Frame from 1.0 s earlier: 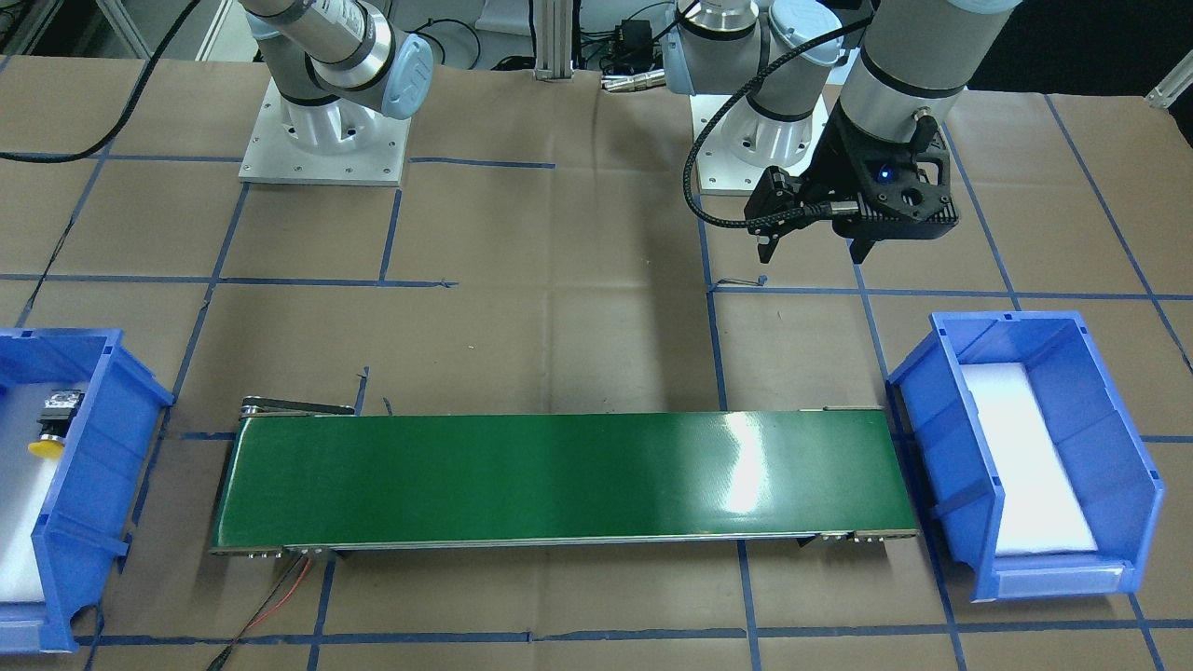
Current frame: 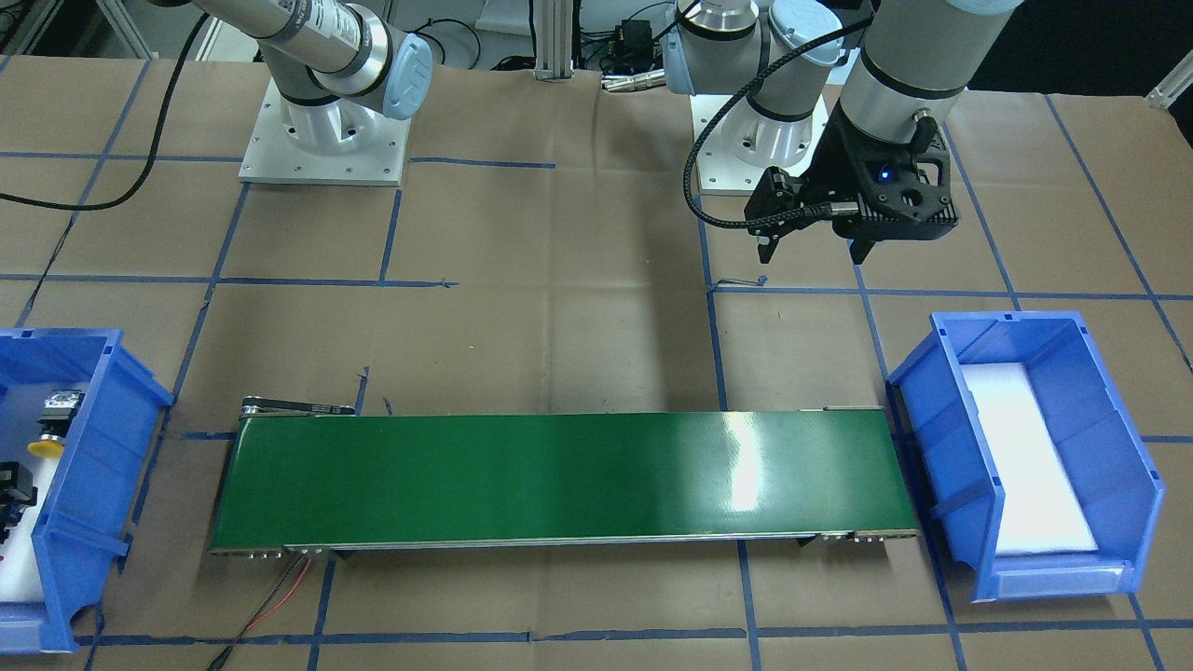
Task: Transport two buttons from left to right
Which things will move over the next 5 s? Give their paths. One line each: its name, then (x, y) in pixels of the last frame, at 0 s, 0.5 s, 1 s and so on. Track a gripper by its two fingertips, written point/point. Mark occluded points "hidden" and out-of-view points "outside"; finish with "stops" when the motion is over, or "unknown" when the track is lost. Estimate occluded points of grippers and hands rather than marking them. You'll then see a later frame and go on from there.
robot's right gripper: (28, 499)/outside (44, 489)/(6, 495) (51, 495)/outside outside outside (167, 320)/(60, 313) (321, 190)/(224, 186) (341, 166)/(250, 163) (322, 174)/(232, 169) (320, 183)/(230, 177) (314, 193)/(224, 185)

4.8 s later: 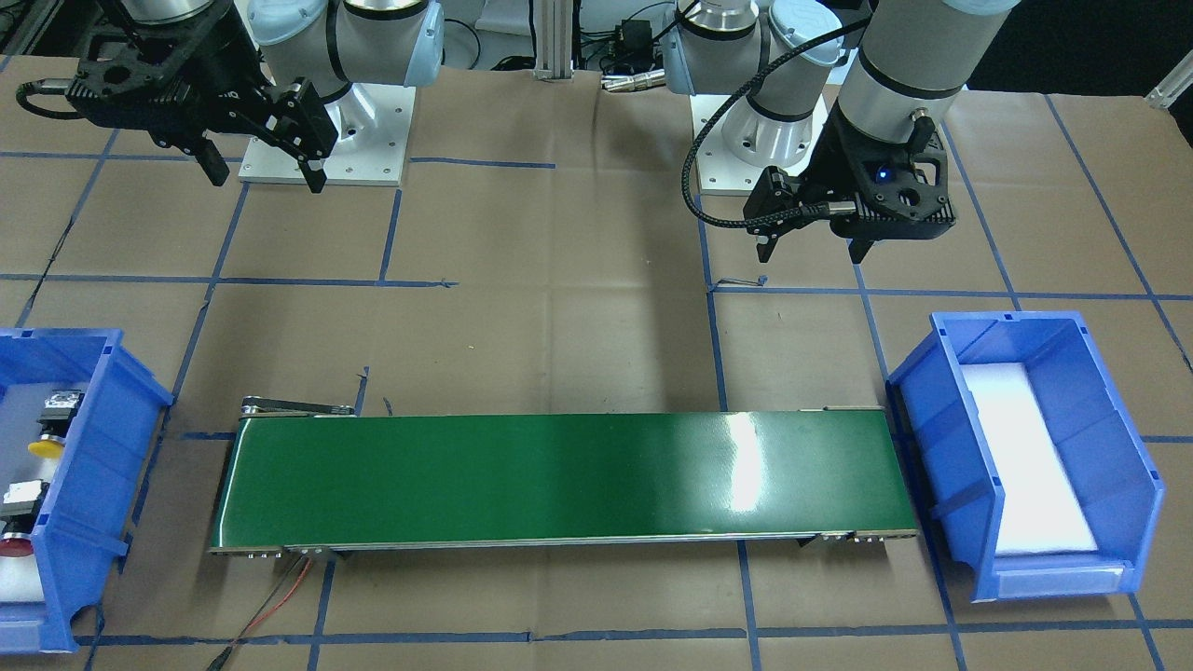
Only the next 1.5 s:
robot's right gripper: (318, 188)/(228, 181) (308, 194)/(218, 184) (295, 187)/(202, 175) (296, 186)/(203, 174)

